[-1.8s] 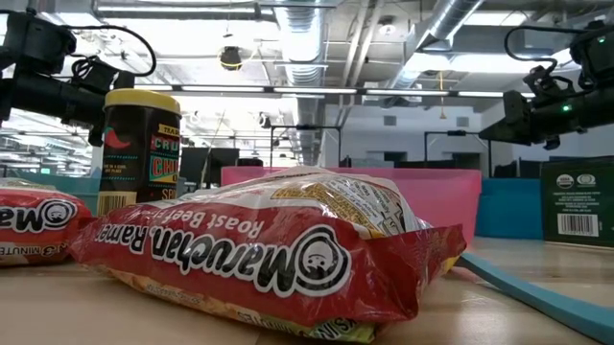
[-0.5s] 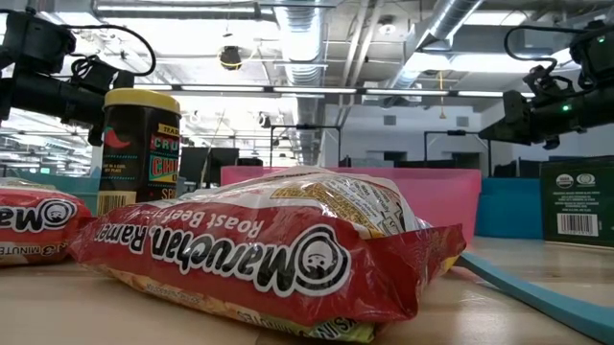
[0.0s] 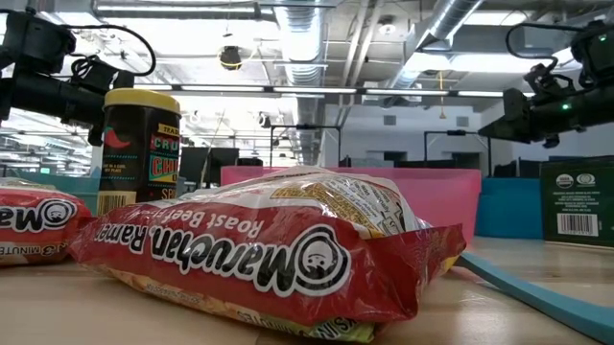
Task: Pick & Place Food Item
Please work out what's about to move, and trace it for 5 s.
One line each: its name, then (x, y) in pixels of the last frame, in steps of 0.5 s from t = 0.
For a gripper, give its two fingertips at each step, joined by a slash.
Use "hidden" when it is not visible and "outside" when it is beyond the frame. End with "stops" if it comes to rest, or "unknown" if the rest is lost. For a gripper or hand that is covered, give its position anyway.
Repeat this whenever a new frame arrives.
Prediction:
robot's right gripper: (479, 134)/(479, 134) (468, 102)/(468, 102) (473, 49)/(473, 49) outside outside (474, 14)/(474, 14) (465, 47)/(465, 47) (473, 37)/(473, 37) (544, 83)/(544, 83) (610, 108)/(610, 108) (597, 113)/(600, 114)

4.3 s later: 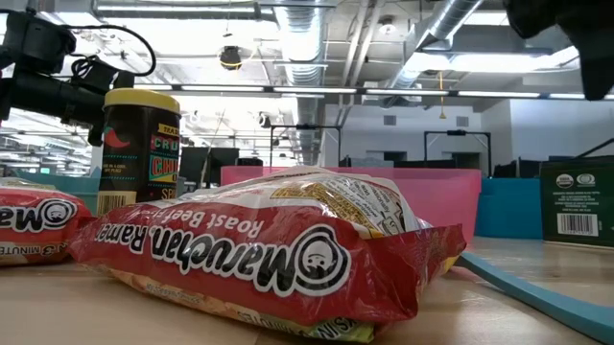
robot's right gripper: (598, 101)/(598, 101) (604, 111)/(604, 111) (590, 117)/(600, 122) (567, 137)/(586, 143) (559, 138)/(579, 143) (569, 171)/(585, 167) (565, 174)/(583, 173) (569, 192)/(586, 191) (571, 192)/(582, 192) stops

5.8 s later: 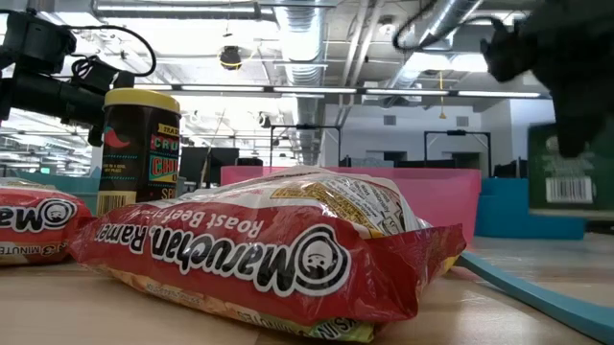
dark green box: (574, 169) (533, 109) (502, 104) (497, 124) (500, 144) (503, 173) (502, 198) (499, 206) (499, 206) hidden hidden
robot's right gripper: (569, 154)/(575, 159) (532, 96)/(530, 106) (500, 99)/(505, 100) (485, 117)/(492, 115) (488, 137)/(498, 137) (493, 161)/(506, 162) (488, 184)/(502, 183) (488, 192)/(502, 191) (491, 192)/(505, 191) (487, 193)/(514, 190) (486, 186)/(513, 185)

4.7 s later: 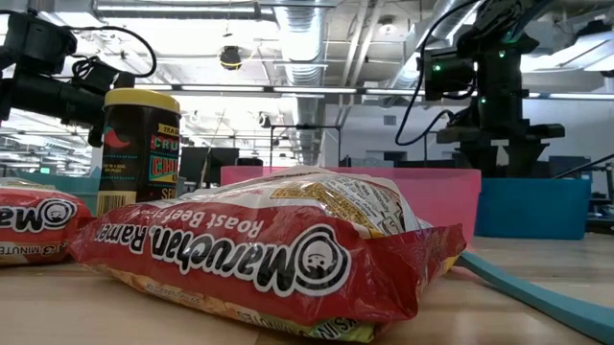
robot's left gripper: (162, 126)/(162, 126) (162, 126)/(162, 126) (162, 126)/(162, 126) (162, 126)/(162, 126) (162, 126)/(162, 126) (162, 115)/(162, 115) (162, 97)/(162, 97) (164, 92)/(164, 92) (166, 61)/(166, 61) (182, 39)/(182, 39) (239, 70)/(239, 70)
robot's right gripper: (487, 193)/(515, 190) (483, 175)/(510, 176) (491, 153)/(517, 158) (476, 122)/(493, 134) (434, 89)/(439, 95) (425, 91)/(425, 91) (382, 60)/(382, 60) (356, 79)/(356, 79) (369, 108)/(369, 108) (394, 88)/(394, 88) (402, 108)/(402, 108)

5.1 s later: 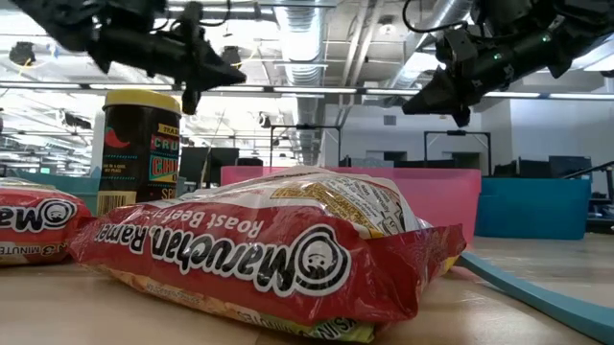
robot's left gripper: (245, 79)/(245, 79) (255, 90)/(255, 90) (264, 115)/(264, 115) (258, 131)/(258, 131) (257, 131)/(258, 130) (250, 134)/(265, 126) (248, 140)/(266, 130) (245, 159)/(263, 149) (248, 172)/(266, 164) stops

